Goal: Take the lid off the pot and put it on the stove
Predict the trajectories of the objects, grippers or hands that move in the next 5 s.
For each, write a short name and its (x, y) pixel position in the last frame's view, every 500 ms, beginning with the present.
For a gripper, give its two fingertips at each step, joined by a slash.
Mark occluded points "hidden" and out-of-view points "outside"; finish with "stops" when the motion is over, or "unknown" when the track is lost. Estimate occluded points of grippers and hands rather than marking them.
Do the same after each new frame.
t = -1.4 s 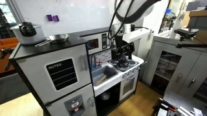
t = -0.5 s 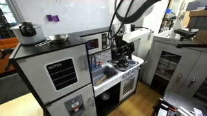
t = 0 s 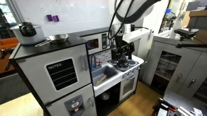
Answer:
gripper: (129, 59)/(119, 65) (129, 59)/(119, 65) (129, 59)/(119, 65) (129, 59)/(119, 65) (129, 59)/(119, 65) (129, 59)/(119, 65) (130, 60)/(122, 65) (134, 59)/(127, 63) (134, 58)/(127, 61) stops

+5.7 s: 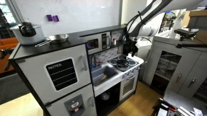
gripper: (132, 56)/(125, 58) (129, 57)/(123, 58) (128, 56)/(122, 57) (126, 56)/(121, 57) (126, 57)/(120, 58) (126, 58)/(120, 59) stops

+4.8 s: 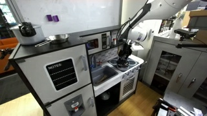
glass pot lid: (123, 63) (123, 63) (123, 63) (123, 62) (124, 60) (125, 59) (130, 60) (134, 61) (136, 60) (138, 60) (139, 59)
gripper: (126, 59)/(120, 60) (125, 59)/(120, 61) (123, 60)/(120, 61) (122, 60)/(120, 60) (124, 59)/(122, 60) (125, 56)/(123, 57) (129, 57)/(127, 58) (134, 58)/(132, 59) (138, 58)/(136, 58) (141, 57)/(138, 58) (140, 56)/(138, 57)

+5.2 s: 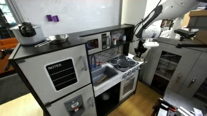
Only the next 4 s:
glass pot lid: (138, 59) (135, 58) (132, 59) (132, 60) (133, 61) stops
gripper: (140, 56)/(137, 56) (136, 56)/(134, 56) (133, 56)/(131, 57) (133, 58)/(131, 59) (135, 60)/(131, 60) (136, 56)/(129, 57) (136, 57)/(129, 59) (136, 62)/(129, 64) (135, 57)/(128, 59)

